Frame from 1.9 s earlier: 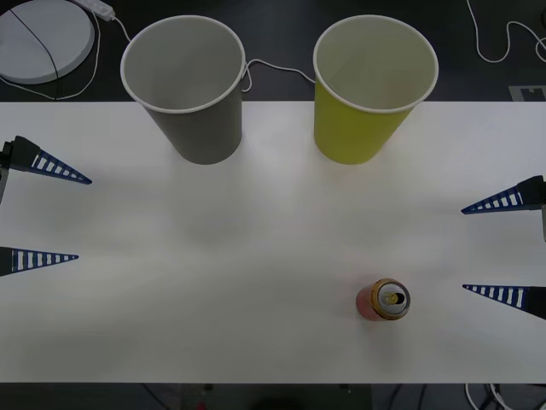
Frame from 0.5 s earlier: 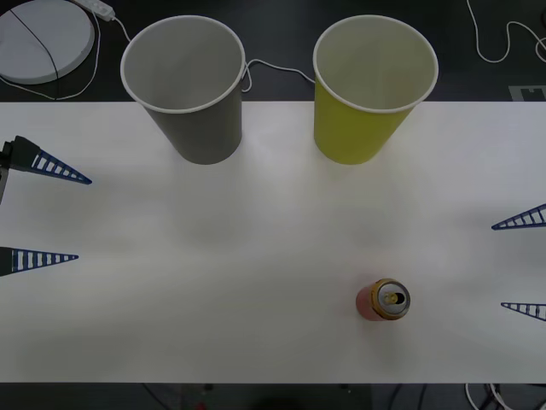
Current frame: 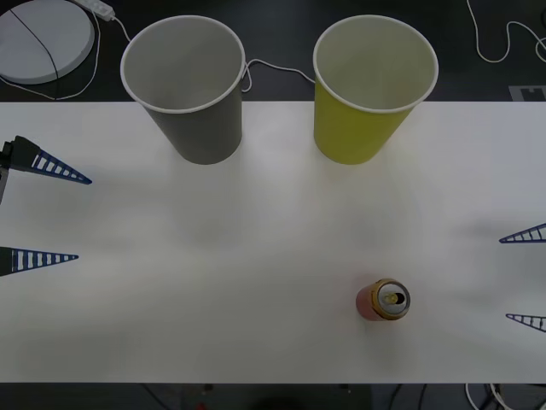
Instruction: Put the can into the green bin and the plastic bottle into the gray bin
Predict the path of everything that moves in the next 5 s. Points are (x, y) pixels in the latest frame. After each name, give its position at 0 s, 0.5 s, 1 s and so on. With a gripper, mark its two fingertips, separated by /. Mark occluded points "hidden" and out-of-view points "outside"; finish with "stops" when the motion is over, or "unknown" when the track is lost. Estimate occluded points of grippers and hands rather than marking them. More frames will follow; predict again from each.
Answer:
orange and red soda can: (382, 300) (382, 300) (382, 300) (382, 300) (382, 300) (382, 300) (382, 300) (382, 300) (383, 293) (397, 282) (423, 264)
robot's right gripper: (510, 315)/(503, 245) (497, 323)/(492, 256) (478, 329)/(475, 265) (438, 329)/(441, 269) (405, 331)/(409, 272) (375, 331)/(382, 274) (361, 331)/(369, 274) (362, 312)/(365, 291) (363, 302)/(364, 287) (377, 291)/(379, 277) (403, 273)/(406, 259)

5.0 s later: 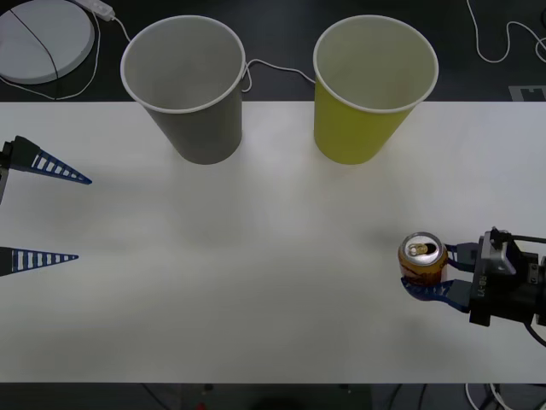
orange and red soda can: (423, 264) (459, 250) (483, 211) (506, 170) (521, 128) (478, 79) (435, 40) (403, 24) (377, 53) (353, 103) (350, 104)
robot's right gripper: (403, 273)/(406, 259) (438, 257)/(443, 244) (471, 243)/(478, 231) (498, 200)/(506, 190) (502, 142)/(510, 132) (460, 96)/(468, 85) (413, 54)/(422, 44) (382, 41)/(391, 32) (373, 49)/(396, 23) (381, 48)/(416, 8) (415, 49)/(445, 2)

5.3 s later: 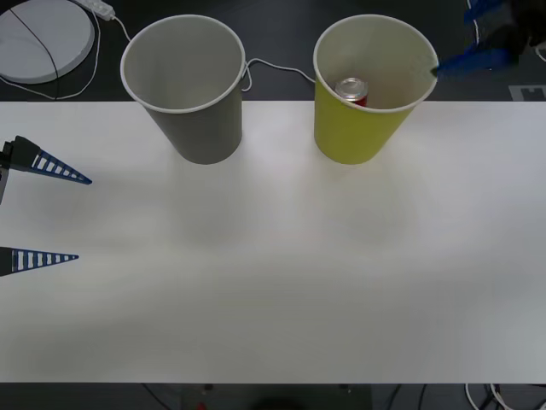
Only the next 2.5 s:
robot's right gripper: (439, 74)/(464, 23) (473, 140)/(480, 75) (494, 218)/(487, 146) (499, 260)/(486, 187) (487, 277)/(480, 206) (485, 288)/(480, 218)

